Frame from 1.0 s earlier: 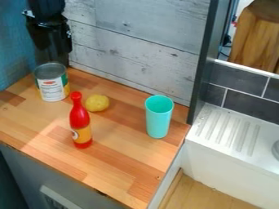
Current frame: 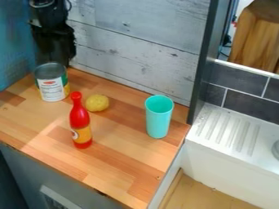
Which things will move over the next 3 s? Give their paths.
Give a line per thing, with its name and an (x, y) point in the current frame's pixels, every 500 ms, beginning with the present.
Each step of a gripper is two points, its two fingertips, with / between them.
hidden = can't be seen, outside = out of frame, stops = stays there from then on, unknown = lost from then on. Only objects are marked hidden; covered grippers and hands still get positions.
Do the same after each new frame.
tin can with green, yellow and white label: (52, 82) (52, 82) (52, 83) (37, 102) (23, 113) (21, 115) (19, 116)
black robot gripper: (50, 71)/(66, 64) (57, 68)/(74, 61) (54, 70)/(73, 67) (39, 90)/(60, 95) (38, 85)/(60, 91) (72, 58)/(95, 62) (92, 42)/(115, 44)

